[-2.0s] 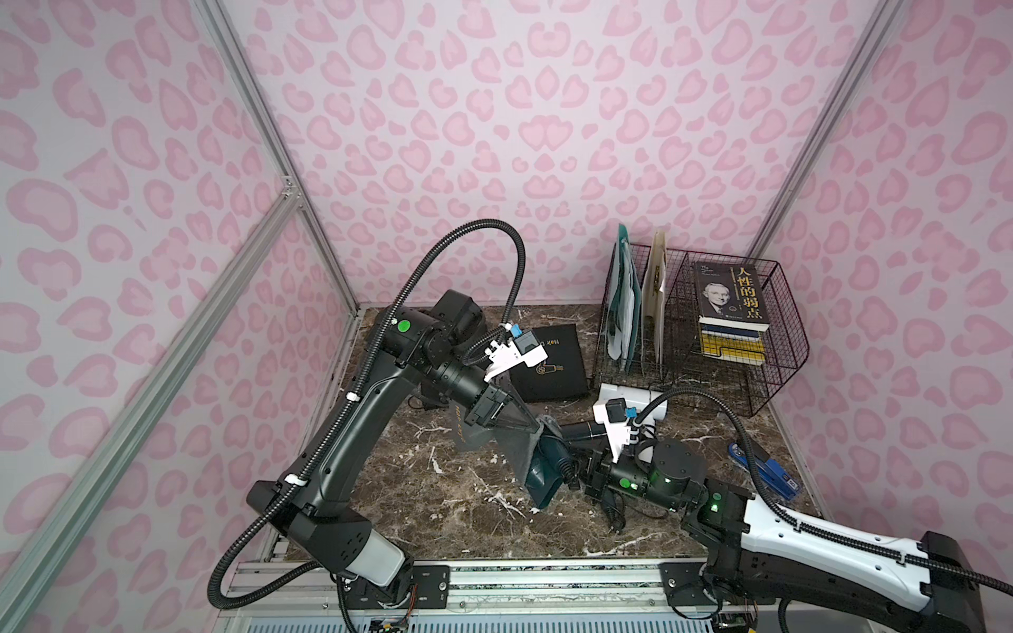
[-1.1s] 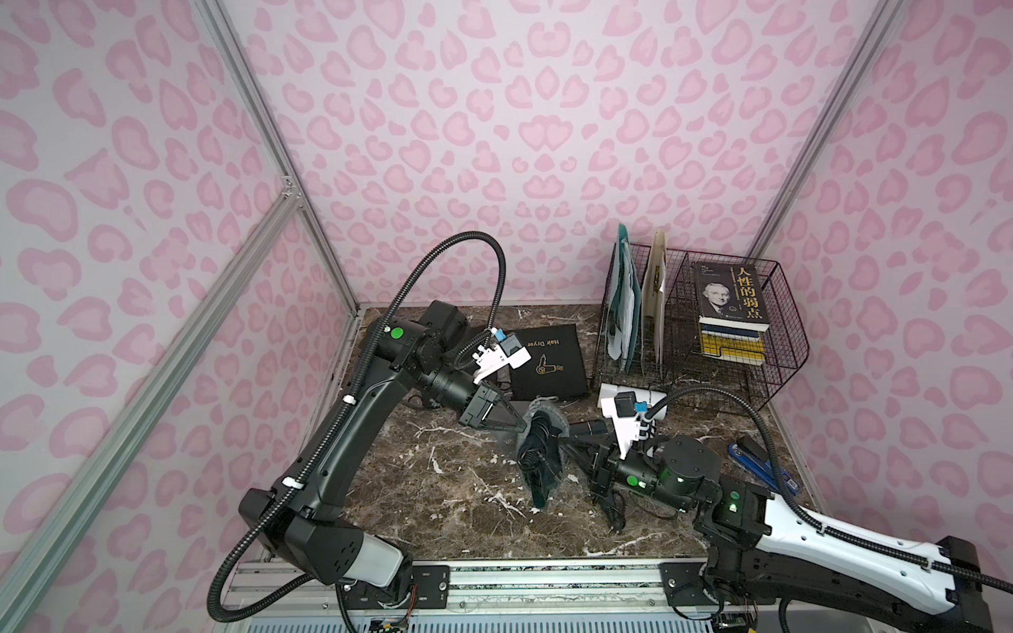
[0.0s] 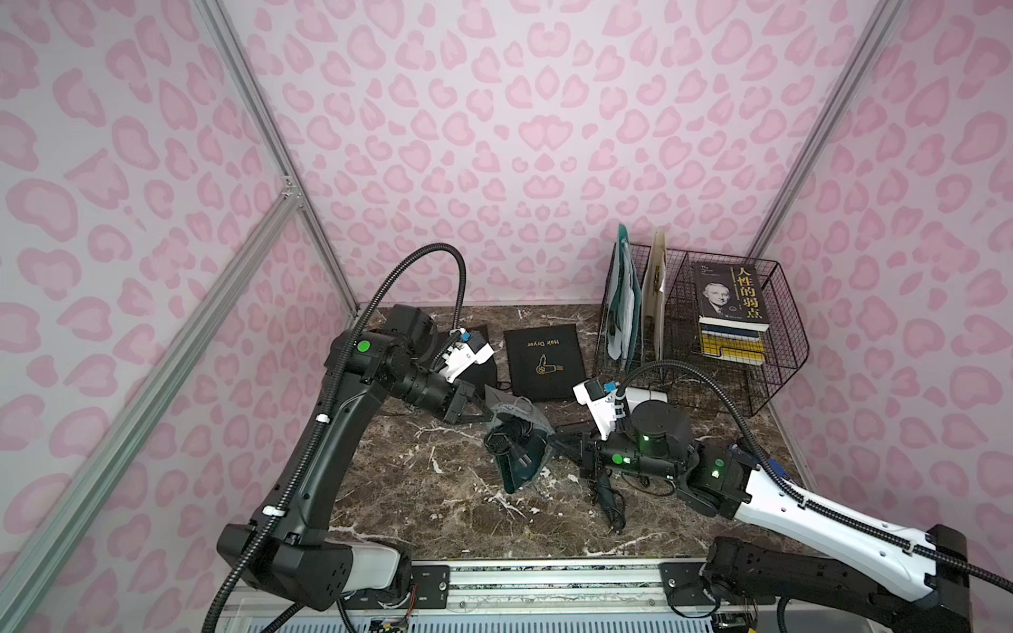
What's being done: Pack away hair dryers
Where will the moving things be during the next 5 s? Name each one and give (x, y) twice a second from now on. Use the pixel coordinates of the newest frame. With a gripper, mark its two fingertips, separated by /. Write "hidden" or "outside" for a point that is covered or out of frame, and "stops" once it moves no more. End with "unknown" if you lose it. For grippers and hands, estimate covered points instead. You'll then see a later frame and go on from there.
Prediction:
grey drawstring pouch: (519, 434) (519, 434) (518, 430) (516, 429) (513, 431) (518, 426) (508, 431) (498, 445) (492, 453) stops
teal hair dryer: (516, 451) (515, 443) (517, 437) (517, 433) (516, 432) (517, 428) (508, 435) (498, 449) (490, 454) (487, 456) (481, 456)
robot's left gripper: (490, 416)/(491, 417) (483, 417)/(484, 417) (484, 415)/(485, 415) (488, 410)/(489, 410) (483, 402)/(483, 403) (482, 407)/(482, 408) (468, 423)/(469, 424) (461, 445)/(462, 446) (464, 443)/(465, 444) (459, 438)/(463, 442) (441, 417)/(456, 427)
robot's right gripper: (548, 441)/(549, 440) (545, 430)/(546, 430) (540, 426)/(540, 426) (542, 405)/(542, 405) (552, 408)/(553, 408) (543, 398)/(543, 397) (514, 420)/(514, 420) (503, 427)/(503, 426) (497, 423)/(497, 423) stops

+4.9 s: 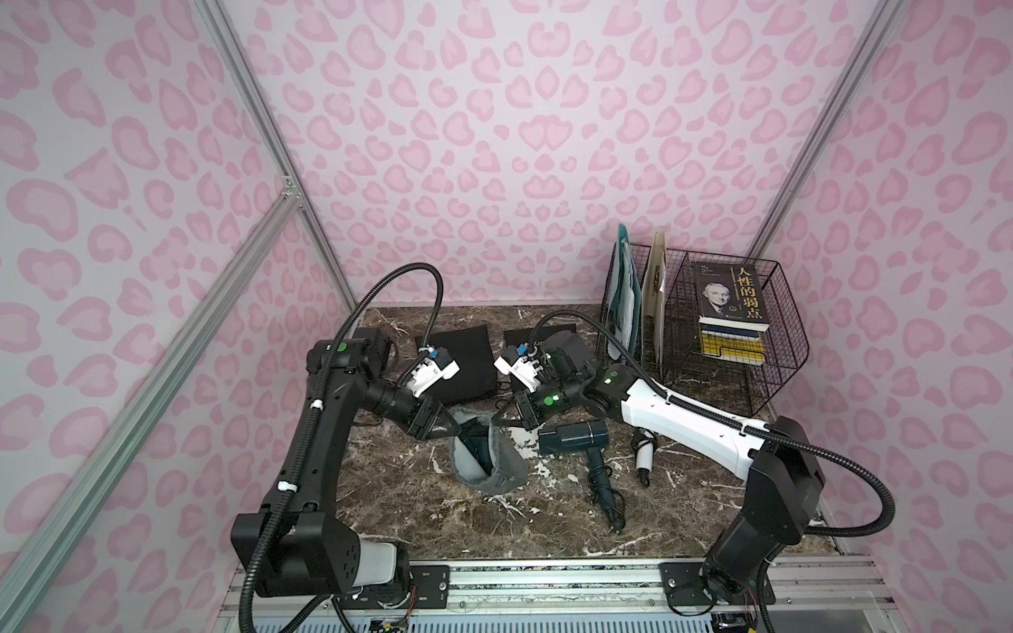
teal hair dryer: (483, 456) (476, 456) (474, 455) (473, 453) (479, 445) (486, 440) (488, 437) stops
robot's left gripper: (446, 422)/(459, 432) (433, 413)/(452, 416) (441, 417)/(454, 417) (447, 413)/(448, 413) (445, 389)/(446, 389) (456, 376)/(457, 376) (458, 370)/(459, 370) (459, 370)/(459, 371) (459, 371)/(460, 371) (457, 368)/(458, 368) (451, 355)/(452, 356)
robot's right gripper: (493, 423)/(493, 423) (491, 427)/(491, 427) (488, 425)/(488, 425) (486, 423)/(487, 423) (489, 417)/(489, 417) (493, 411)/(499, 405) (505, 447)/(514, 433) (493, 462)/(506, 446) (488, 472)/(495, 461) (498, 469)/(498, 469) (522, 442)/(523, 442)

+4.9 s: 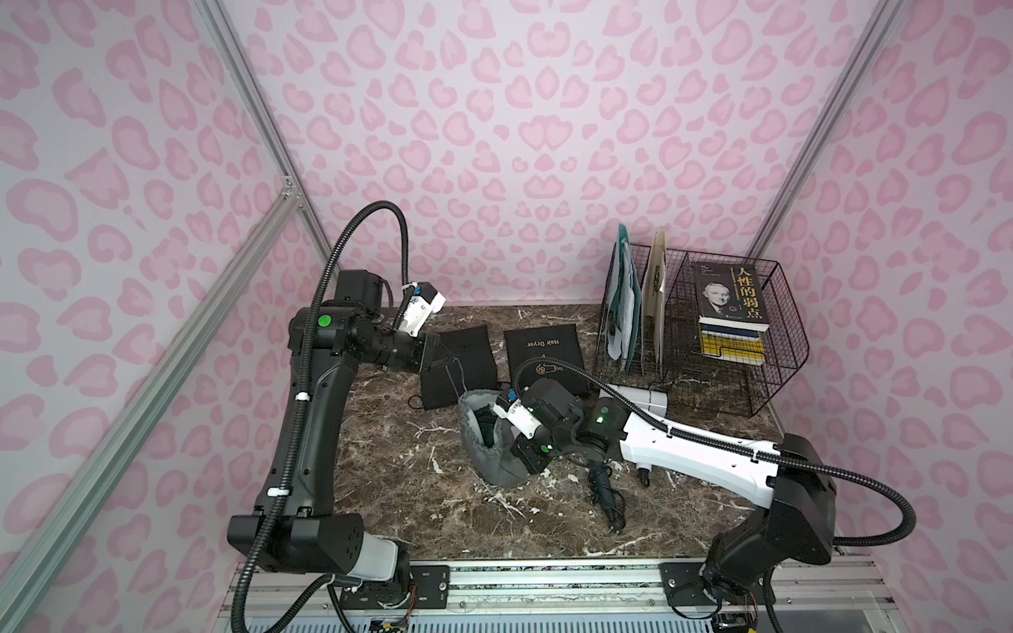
grey drawstring pouch: (494, 438) (489, 429) (508, 411) (526, 400) (540, 402) (536, 405) (532, 407) (486, 419) (458, 436) (438, 438) (438, 438)
robot's left gripper: (452, 359)/(453, 359) (443, 350)/(444, 350) (430, 348)/(431, 349) (414, 353)/(415, 353) (408, 354)/(409, 354) (398, 352)/(399, 352) (393, 341)/(394, 341) (383, 314)/(384, 314) (386, 326)/(388, 326) (420, 367)/(421, 367) (432, 383)/(446, 389)
robot's right gripper: (514, 451)/(514, 451) (553, 407)/(554, 407) (602, 364)/(603, 364) (647, 347)/(648, 347) (688, 345)/(689, 345) (710, 346)/(712, 346) (683, 332)/(684, 332) (605, 326)/(606, 326) (550, 358)/(551, 357) (506, 406)/(507, 406) (492, 437)/(495, 435)

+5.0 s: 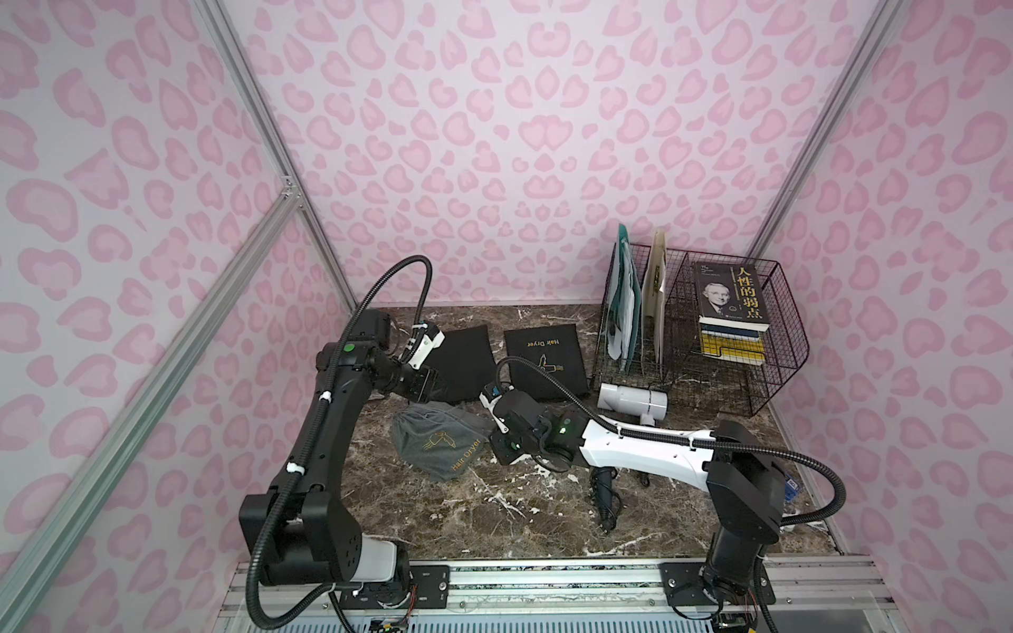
grey drawstring pouch: (438, 438) (438, 438) (438, 452) (438, 469) stops
teal hair dryer: (595, 461) (595, 461) (595, 461) (595, 460) (593, 460) (591, 459) (587, 459) (567, 434) (540, 410) (525, 404) (518, 404)
robot's left gripper: (432, 383)/(446, 389) (448, 395)/(463, 405) (450, 427)/(456, 432) (448, 445)/(453, 450) (434, 381)/(458, 400) (437, 373)/(464, 392) (438, 358)/(466, 376) (444, 332)/(478, 353) (477, 343)/(505, 369) (500, 373)/(519, 402) (506, 391)/(520, 415)
robot's right gripper: (492, 437)/(495, 435) (498, 450)/(511, 441) (557, 438)/(585, 435) (588, 462)/(617, 466) (592, 467)/(623, 474) (584, 470)/(613, 473) (595, 469)/(606, 470) (570, 442)/(584, 439) (551, 402)/(566, 396) (535, 403)/(551, 394) (529, 405)/(546, 396)

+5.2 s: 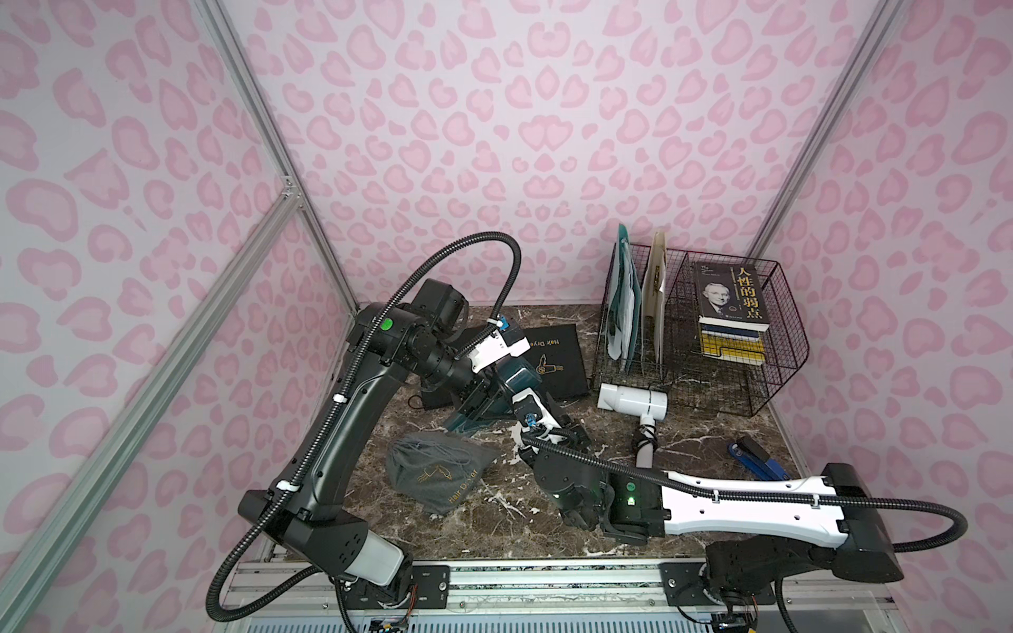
robot's right gripper: (528, 406)/(545, 397) (517, 414)/(549, 394) (535, 426)/(556, 400) (549, 440)/(559, 418) (543, 448)/(547, 435) (530, 442)/(536, 433) (511, 438)/(519, 433) (509, 439)/(517, 435) (531, 434)/(537, 416) (537, 434)/(541, 422) (527, 439)/(528, 438)

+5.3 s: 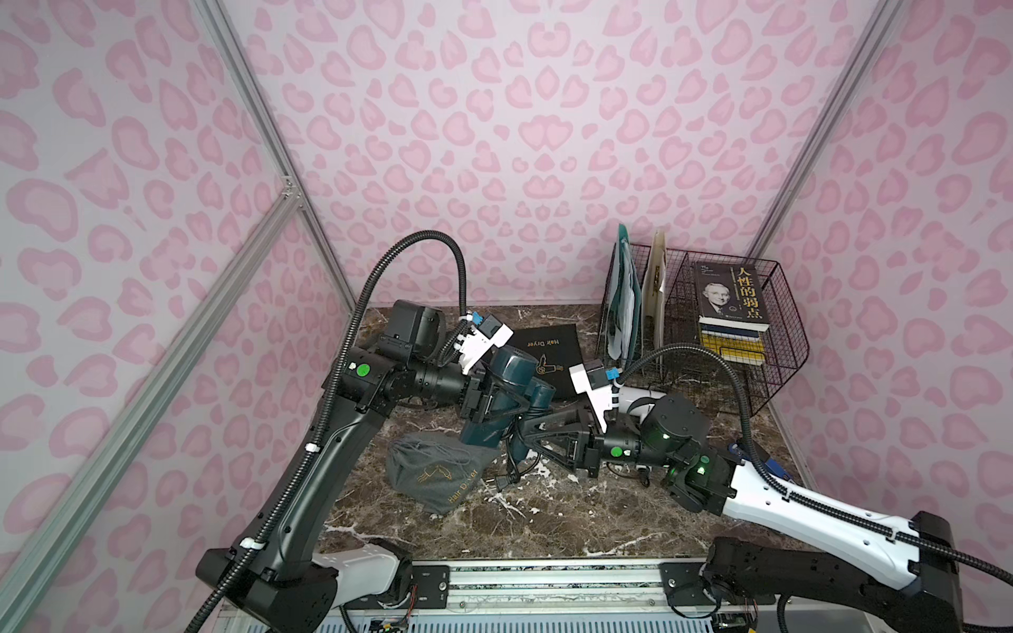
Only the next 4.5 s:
teal hair dryer: (508, 407) (508, 394) (510, 394) (511, 393) (511, 392) (517, 390) (543, 381) (596, 372) (618, 373) (620, 373)
robot's left gripper: (517, 391)/(529, 407) (520, 380)/(529, 392) (521, 380)/(529, 390) (522, 379)/(529, 389) (522, 377)/(529, 389) (519, 376)/(529, 393) (507, 351)/(524, 380) (478, 365)/(503, 387) (483, 379)/(498, 397) (482, 382)/(495, 399)
robot's right gripper: (525, 437)/(526, 424) (557, 437)/(561, 417) (531, 430)/(535, 412) (520, 423)/(524, 409) (521, 417)/(523, 410) (527, 415)/(528, 408) (545, 408)/(545, 402) (603, 393)/(605, 390) (617, 398)/(620, 396) (622, 398)/(626, 395)

